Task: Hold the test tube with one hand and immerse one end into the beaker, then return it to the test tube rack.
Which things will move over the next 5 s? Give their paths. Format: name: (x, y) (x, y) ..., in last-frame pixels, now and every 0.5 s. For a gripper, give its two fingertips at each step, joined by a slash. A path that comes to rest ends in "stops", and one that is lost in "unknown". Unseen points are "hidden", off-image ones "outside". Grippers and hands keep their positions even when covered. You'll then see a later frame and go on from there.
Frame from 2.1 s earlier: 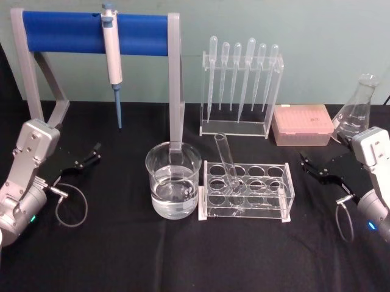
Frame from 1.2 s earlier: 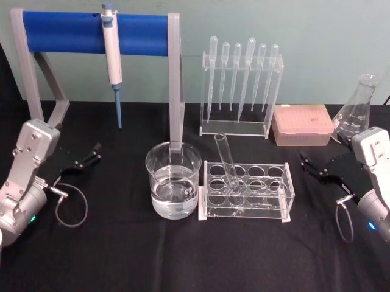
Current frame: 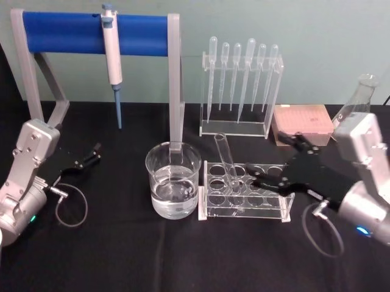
glass test tube: (230, 174) (230, 174) (230, 174) (235, 165) (242, 151) (246, 140) (248, 136) stops
robot's right gripper: (247, 170)/(276, 139) (213, 176)/(239, 143) (208, 170)/(231, 143) (211, 161)/(222, 148) (226, 139)/(234, 132) (237, 118)/(245, 112) stops

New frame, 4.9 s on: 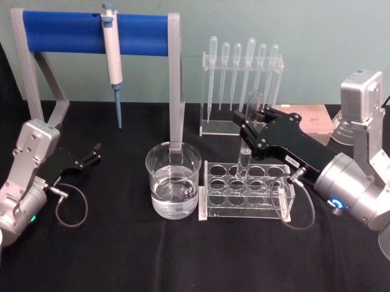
glass test tube: (248, 136) (248, 136) (248, 136) (248, 136) (243, 136) (219, 134) (195, 133) (176, 135) (174, 154) (174, 158) (174, 158)
robot's right gripper: (237, 118)/(245, 112) (237, 118)/(245, 112) (237, 118)/(245, 112) (237, 118)/(245, 112) (237, 118)/(245, 112) (233, 113)/(241, 107) (179, 92)/(188, 85) (161, 125)/(169, 118) (160, 142)/(167, 136) stops

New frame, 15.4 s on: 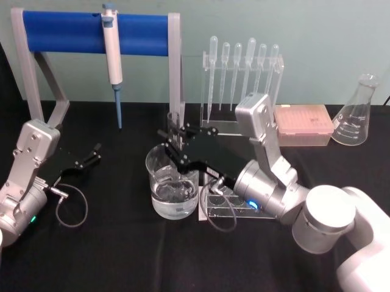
glass test tube: (175, 153) (199, 146) (223, 139) (242, 136) (238, 148) (235, 161) (232, 171) stops
robot's right gripper: (161, 136)/(169, 129) (168, 79)/(177, 72) (219, 90)/(227, 83) (231, 122)/(238, 115) (226, 133)/(234, 126) (223, 146)/(230, 140) (218, 156)/(225, 149) (229, 169)/(250, 151) (299, 148)/(337, 130) (307, 172)/(343, 160) (308, 170)/(344, 158)

